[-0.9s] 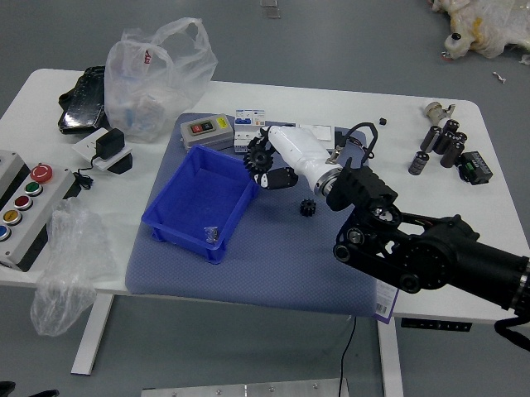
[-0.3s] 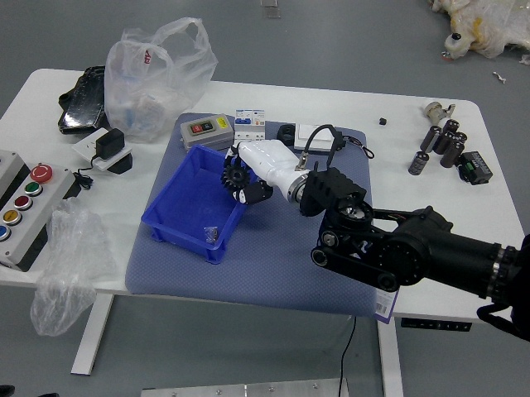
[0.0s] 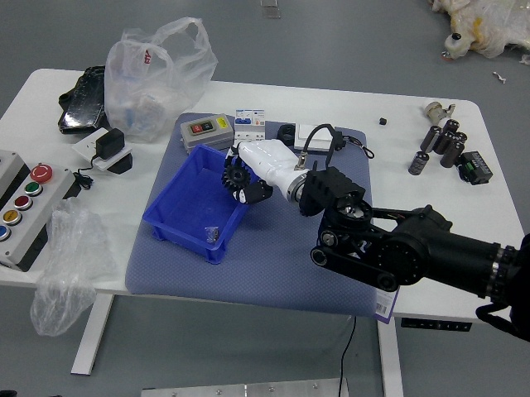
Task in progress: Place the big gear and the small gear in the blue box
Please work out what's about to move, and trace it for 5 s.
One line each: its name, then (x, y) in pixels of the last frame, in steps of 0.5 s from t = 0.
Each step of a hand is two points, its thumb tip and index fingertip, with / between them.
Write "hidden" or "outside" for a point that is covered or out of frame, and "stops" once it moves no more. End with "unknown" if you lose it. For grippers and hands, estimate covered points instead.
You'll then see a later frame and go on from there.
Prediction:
big black gear: (236, 178) (229, 189) (236, 194) stops
small black gear: hidden hidden (308, 208) (308, 208) (308, 208) (309, 207) (304, 192) (263, 167) (239, 174) (239, 184) (239, 184)
right robot hand: (236, 193)/(228, 163) (231, 192)/(220, 155) (252, 173)/(255, 114) (273, 199)/(278, 161) (290, 216)/(294, 186) (301, 216)/(301, 194) (302, 201)/(298, 183) (262, 177)/(256, 158) (233, 175)/(225, 158) (234, 168)/(225, 157) (274, 132)/(271, 116)
left robot hand: (60, 395)/(16, 393) (59, 390)/(12, 391) (55, 388)/(12, 393) (56, 386)/(13, 391) (56, 385)/(14, 391) stops

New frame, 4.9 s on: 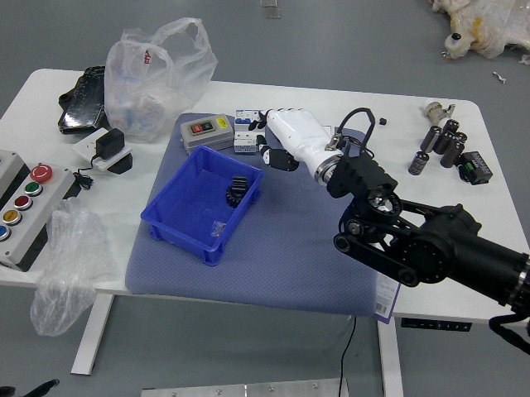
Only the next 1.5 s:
right robot hand: (260, 138)/(250, 127) (330, 108)/(353, 72) (382, 95)/(419, 59) (380, 98)/(419, 61)

